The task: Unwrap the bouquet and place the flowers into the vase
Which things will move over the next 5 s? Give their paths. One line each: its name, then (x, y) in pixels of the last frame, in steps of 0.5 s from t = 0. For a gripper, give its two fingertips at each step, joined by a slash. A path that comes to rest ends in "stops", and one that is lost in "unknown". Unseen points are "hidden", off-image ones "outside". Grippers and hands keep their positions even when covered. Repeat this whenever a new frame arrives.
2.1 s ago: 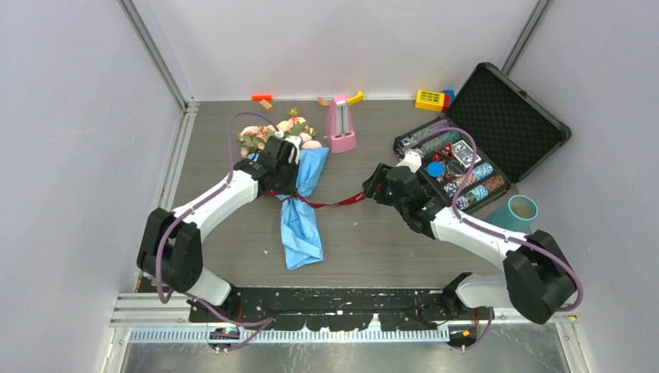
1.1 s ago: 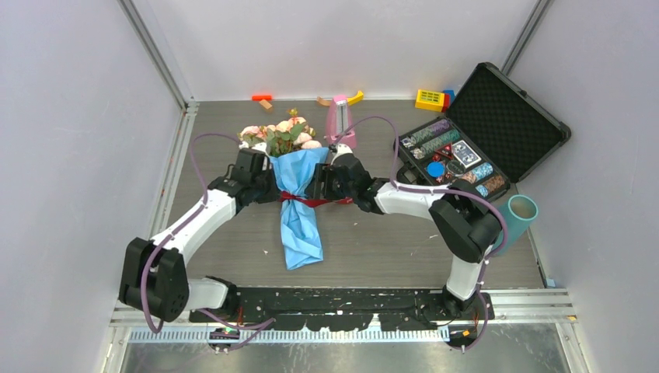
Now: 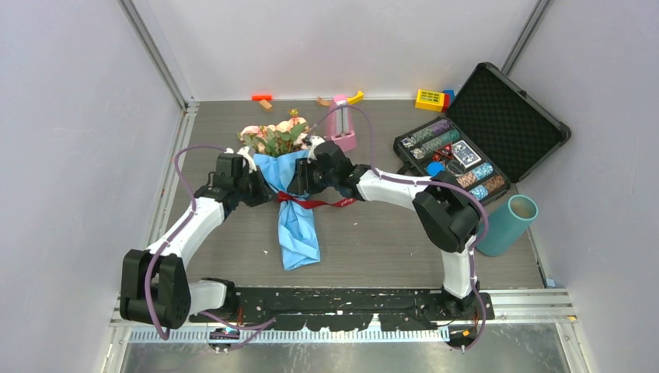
robot's right gripper: (288, 191)/(297, 189) (287, 195)/(293, 194) (287, 199)/(294, 197) (290, 199)/(290, 199) (296, 197)/(296, 197) (291, 194)/(298, 191) (286, 196)/(293, 193) (286, 199)/(292, 196) (285, 199)/(286, 198) (288, 203)/(288, 203) (290, 207)/(290, 206)

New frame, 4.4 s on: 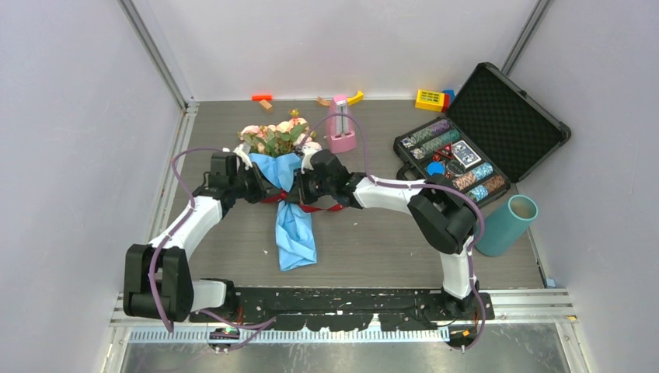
robot's left gripper: (278, 191)/(279, 191) (278, 191)/(279, 191) (274, 193)/(281, 189) (274, 204)/(288, 199) (277, 207)/(288, 204) (280, 202)/(289, 199) (285, 199)/(285, 199) stops
robot's right gripper: (286, 201)/(286, 201) (290, 207)/(290, 207) (294, 197)/(300, 195) (298, 191)/(305, 189) (300, 194)/(307, 192) (300, 194)/(307, 192) (297, 195)/(306, 192) (291, 201)/(297, 198) (289, 202)/(293, 200) stops

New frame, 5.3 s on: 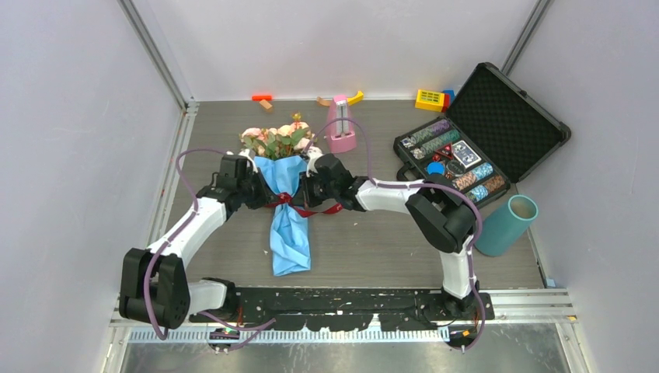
robot's left gripper: (276, 198)/(277, 198) (274, 200)/(275, 200) (277, 204)/(278, 204) (278, 204)/(278, 204) (278, 204)/(278, 204) (278, 204)/(278, 204) (277, 205)/(277, 204) (276, 207)/(276, 206) (267, 207)/(275, 203) (276, 199)/(291, 195) (281, 198)/(297, 197)
robot's right gripper: (293, 202)/(293, 202) (295, 201)/(295, 201) (299, 204)/(305, 203) (287, 191)/(293, 189) (288, 200)/(293, 199) (289, 199)/(289, 199) (299, 200)/(299, 200) (305, 199)/(305, 199) (302, 197)/(309, 195) (299, 192)/(308, 189) (299, 192)/(308, 189)

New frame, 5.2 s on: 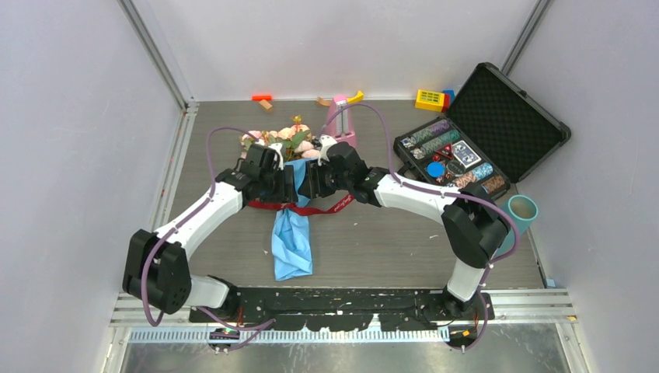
robot's left gripper: (282, 199)/(297, 198) (283, 199)/(292, 198) (280, 198)/(289, 199) (284, 198)/(285, 198) (282, 202)/(282, 202) (282, 202)/(282, 202) (280, 203)/(284, 203) (280, 205)/(281, 205) (274, 207)/(275, 207) (260, 215)/(260, 215) (265, 213)/(266, 212)
robot's right gripper: (299, 192)/(308, 189) (299, 194)/(308, 190) (299, 195)/(308, 192) (296, 194)/(305, 191) (288, 194)/(297, 192) (287, 199)/(290, 198) (287, 197)/(287, 197) (287, 197)/(287, 197) (301, 191)/(301, 191) (315, 199)/(315, 199) (313, 195)/(320, 194)

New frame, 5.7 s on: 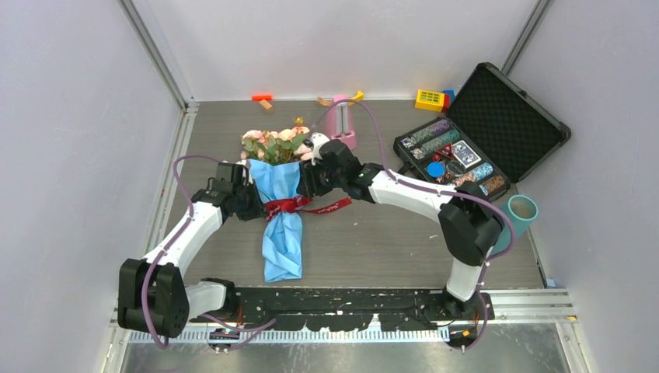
robot's left gripper: (266, 213)/(267, 213) (267, 213)/(267, 213) (267, 213)/(267, 213) (264, 213)/(264, 212) (262, 213)/(262, 212) (254, 197)/(272, 193) (282, 202)/(301, 203) (288, 205)/(302, 207) (290, 206)/(297, 207) (289, 206)/(290, 206) (287, 209)/(288, 209)
robot's right gripper: (298, 192)/(308, 187) (294, 201)/(304, 194) (299, 198)/(303, 195) (312, 200)/(312, 200) (325, 196)/(325, 196) (323, 196)/(323, 196) (328, 194)/(329, 194) (327, 192)/(328, 192) (326, 192)/(326, 192) (325, 191)/(325, 191) (301, 192)/(308, 190)

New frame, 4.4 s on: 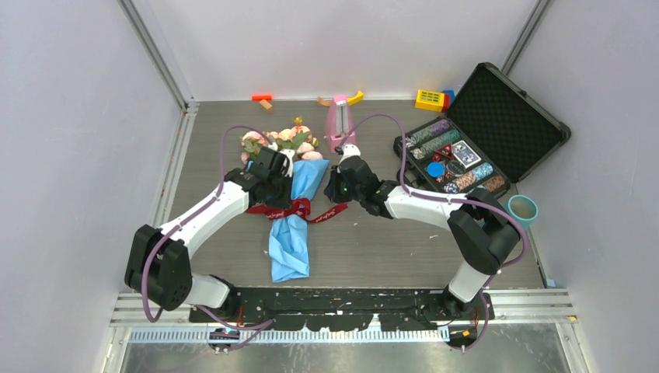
robot's left gripper: (289, 205)/(291, 206) (287, 209)/(288, 209) (287, 211)/(287, 211) (287, 211)/(287, 211) (282, 210)/(282, 210) (271, 205)/(271, 205) (254, 211)/(254, 211) (240, 215)/(241, 214) (243, 203)/(264, 194) (277, 212)/(302, 210) (277, 210)/(295, 209)
robot's right gripper: (325, 192)/(326, 192) (304, 191)/(311, 189) (291, 198)/(299, 196) (292, 205)/(298, 202) (298, 200)/(300, 199) (307, 197)/(307, 197) (320, 193)/(320, 193) (329, 192)/(329, 192) stops

